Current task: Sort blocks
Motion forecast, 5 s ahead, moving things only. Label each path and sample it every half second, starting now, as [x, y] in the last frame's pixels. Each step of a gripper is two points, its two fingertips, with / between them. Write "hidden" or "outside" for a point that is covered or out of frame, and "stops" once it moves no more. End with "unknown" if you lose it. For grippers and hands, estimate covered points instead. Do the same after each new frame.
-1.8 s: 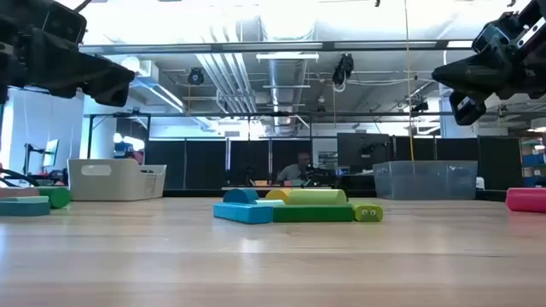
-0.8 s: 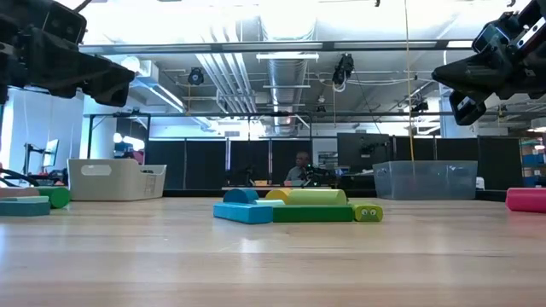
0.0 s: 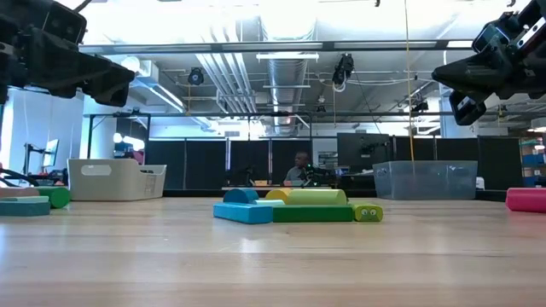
light green cylinder: [317, 199] [317, 199] [317, 199] [317, 199] [317, 199] [317, 199] [317, 199] [318, 199] [326, 169] [337, 118] [349, 68]
right gripper: [433, 74]/[433, 77] [428, 55]/[428, 58] [402, 49]/[404, 52] [346, 64]/[349, 68] [289, 79]/[294, 84] [288, 144]/[299, 150] [293, 184]/[307, 183] [306, 202]/[321, 197] [318, 178]/[334, 172] [329, 127]/[344, 121] [339, 75]/[355, 70]

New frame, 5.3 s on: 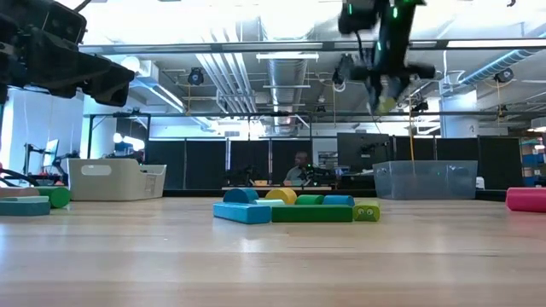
light green cylinder: [382, 105] [407, 153] [413, 177] [412, 188] [415, 191] [416, 191] [412, 191] [409, 191] [412, 191] stops
yellow cylinder: [281, 199] [281, 199] [281, 199] [281, 199] [281, 199] [281, 199] [281, 199] [276, 199] [285, 200] [324, 163] [385, 127]
small green rounded block: [310, 201] [310, 201] [310, 201] [310, 201] [310, 201] [310, 201] [310, 201] [311, 201] [320, 201] [329, 201] [332, 200]
right gripper: [373, 112]/[390, 107] [398, 159]/[415, 155] [404, 179]/[422, 179] [398, 180]/[426, 180] [370, 144]/[396, 146] [325, 118]/[352, 129] [274, 150]/[309, 159] [257, 189]/[293, 194] [272, 201]/[301, 204] [315, 167]/[334, 166] [379, 132]/[396, 129]

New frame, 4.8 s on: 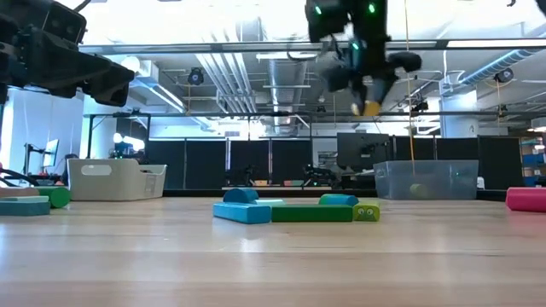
light green cylinder: [418, 191] [413, 191] [414, 191] [406, 191] [399, 191] stops
yellow cylinder: [366, 108] [415, 156] [426, 178] [427, 184] [428, 190] stops
right gripper: [360, 113]/[376, 110] [407, 160]/[426, 158] [416, 182]/[435, 179] [401, 156]/[420, 155] [385, 130]/[404, 132] [478, 118]/[501, 111] outside outside outside outside [372, 93]/[395, 92]

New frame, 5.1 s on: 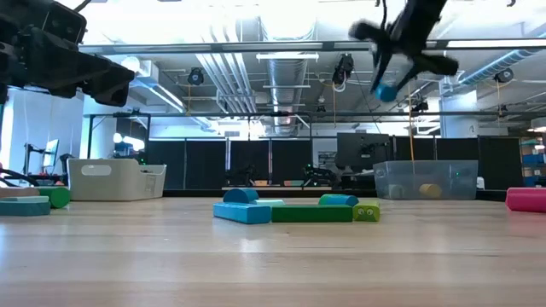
yellow cylinder: [431, 191] [429, 191] [432, 191] [437, 191] [443, 191] [454, 191] stops
blue cylinder: [385, 91] [411, 145] [413, 173] [414, 183] [414, 191] stops
pink cylinder: [531, 200] [531, 200] [531, 200] [531, 200] [531, 200] [531, 200] [531, 200] [531, 200] [525, 194] [498, 164] [417, 134]
right gripper: [372, 93]/[395, 92] [403, 147]/[419, 147] [405, 175]/[422, 175] [401, 172]/[421, 173] [392, 149]/[416, 150] [415, 115]/[425, 114] [460, 147]/[464, 144] [505, 179]/[504, 175] [534, 199]/[530, 193] [498, 172]/[504, 165] [407, 140]/[425, 136]

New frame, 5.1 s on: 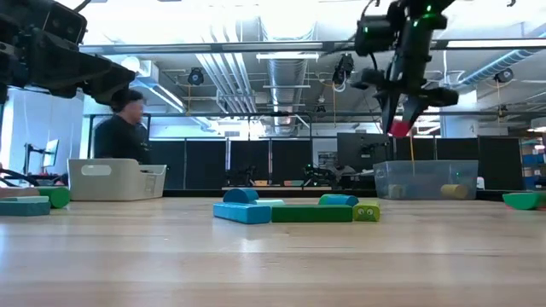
pink cylinder: [398, 128] [421, 162] [424, 179] [427, 184] [433, 190] [439, 191] stops
right gripper: [386, 134]/[407, 130] [412, 164]/[429, 161] [416, 181]/[433, 179] [415, 182]/[434, 180] [403, 166]/[424, 165] [410, 133]/[423, 134] [539, 163]/[544, 157] [544, 171]/[544, 164] outside outside [536, 128]/[544, 118]

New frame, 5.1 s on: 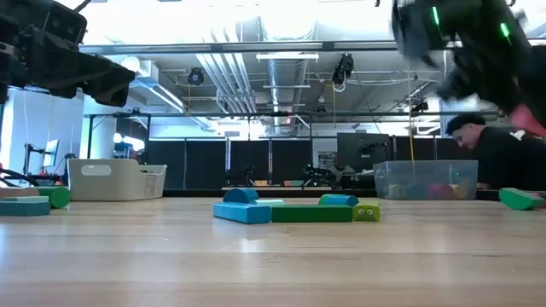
red cylinder: [531, 121] [434, 106] [420, 156] [425, 183] [428, 191] stops
left gripper: [134, 75]/[134, 73] [134, 75]/[134, 73] [134, 75]/[134, 73] [134, 75]/[134, 73] [134, 75]/[134, 73] [134, 75]/[134, 73] [136, 44]/[124, 43] [137, 13]/[115, 12] [175, 48]/[169, 39] [212, 125]/[236, 112] [212, 186]/[253, 181]
right gripper: [536, 128]/[544, 118] [422, 110]/[440, 102] [411, 160]/[427, 155] [416, 185]/[433, 182] [404, 177]/[435, 173] [373, 105]/[392, 108] [335, 71]/[354, 82] [297, 37]/[316, 56] outside outside outside

